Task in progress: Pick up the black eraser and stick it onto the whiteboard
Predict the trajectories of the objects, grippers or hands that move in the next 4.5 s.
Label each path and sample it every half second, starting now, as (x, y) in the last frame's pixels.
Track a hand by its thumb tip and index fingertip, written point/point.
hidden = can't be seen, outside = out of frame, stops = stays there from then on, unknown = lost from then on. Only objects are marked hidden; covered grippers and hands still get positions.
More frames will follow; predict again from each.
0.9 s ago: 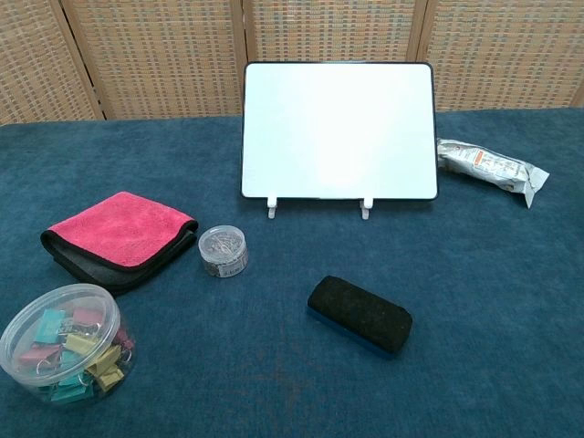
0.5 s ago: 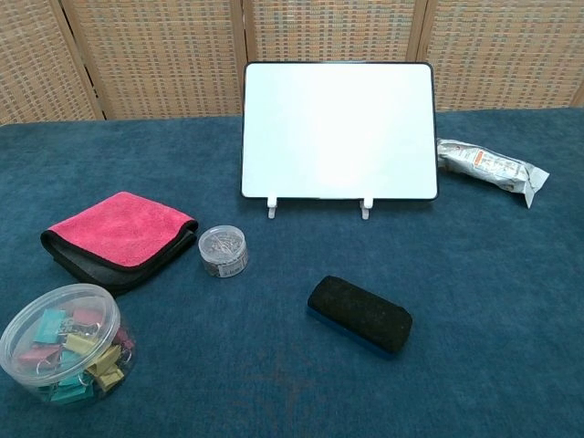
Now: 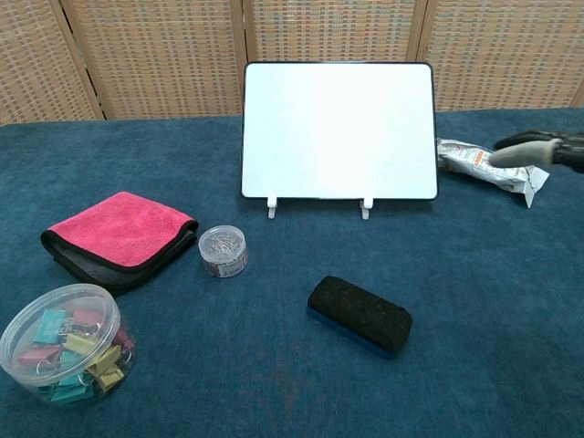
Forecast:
black eraser: (360, 316) (360, 316) (360, 316) (360, 316) (360, 290) (348, 236) (357, 125) (348, 115) (347, 128) (348, 130)
silver five-fingered robot hand: (582, 292)/(492, 160) (390, 346)/(296, 222) (333, 339)/(263, 235) (358, 341)/(297, 244) (378, 318)/(328, 235) (361, 263)/(337, 211) (367, 149)/(350, 103) (355, 135)/(342, 93) (359, 142)/(331, 64) (375, 141)/(345, 43)

